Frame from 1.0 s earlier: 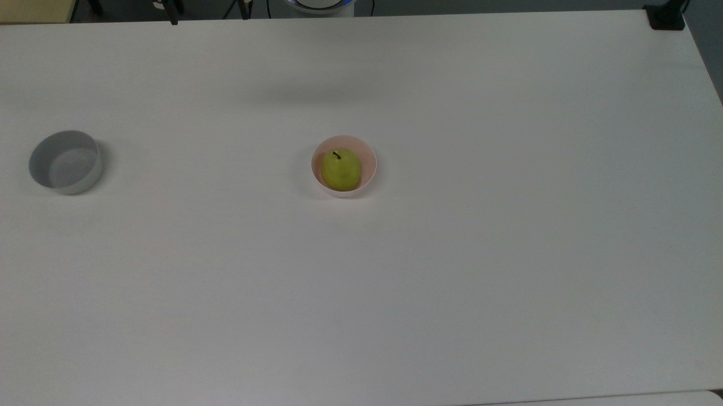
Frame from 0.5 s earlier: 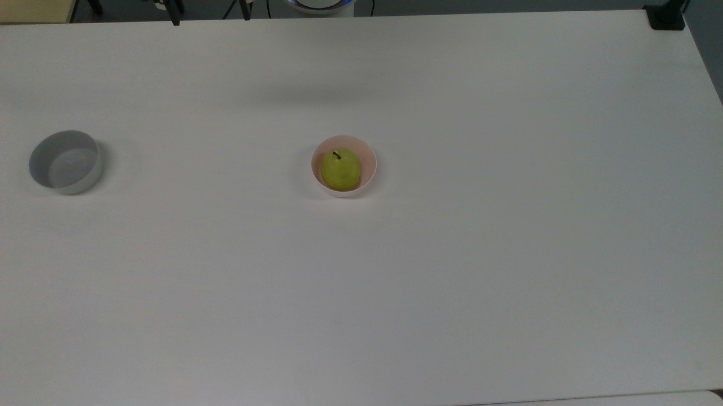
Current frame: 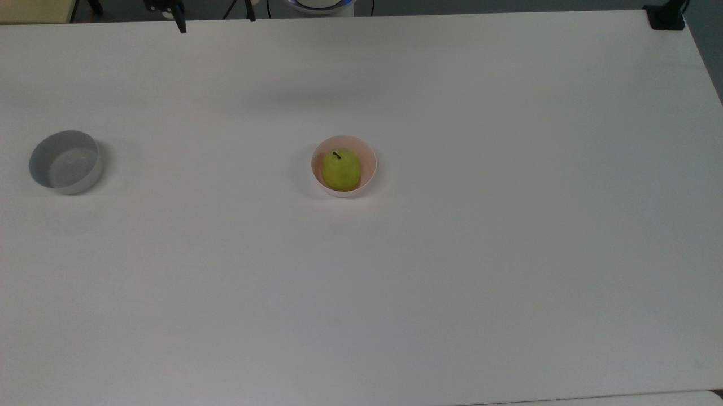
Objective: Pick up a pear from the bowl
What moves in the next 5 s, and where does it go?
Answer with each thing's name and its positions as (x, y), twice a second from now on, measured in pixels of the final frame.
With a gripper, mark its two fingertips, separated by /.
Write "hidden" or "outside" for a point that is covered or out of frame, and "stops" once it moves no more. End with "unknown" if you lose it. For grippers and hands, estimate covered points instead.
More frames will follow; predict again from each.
green pear: (341, 169) (341, 169) (341, 169) (341, 169) (341, 169) (341, 166) (329, 136) (295, 60) (252, 39) (202, 35) (176, 88)
gripper: (187, 29)/(252, 21) (230, 59)/(289, 40) (286, 116)/(341, 103) (307, 155)/(358, 145) (316, 169)/(363, 159) (328, 172)/(358, 165) (316, 139)/(349, 134) (278, 59)/(315, 55) (234, 36)/(273, 32) (180, 34)/(218, 27) (154, 89)/(190, 85)

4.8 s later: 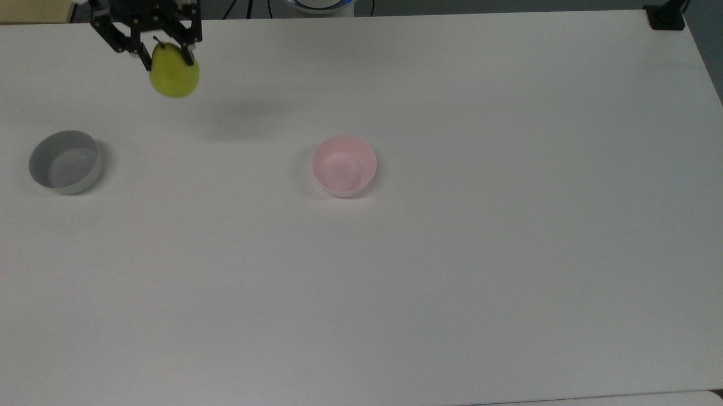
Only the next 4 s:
green pear: (174, 70) (181, 131) (191, 155) stops
gripper: (151, 70)/(189, 66) (159, 128)/(193, 125) (169, 152)/(200, 150) (170, 157)/(207, 155) (162, 145)/(214, 141) (165, 81)/(221, 80) (188, 19)/(247, 27) (217, 18)/(280, 21) (214, 40)/(280, 34)

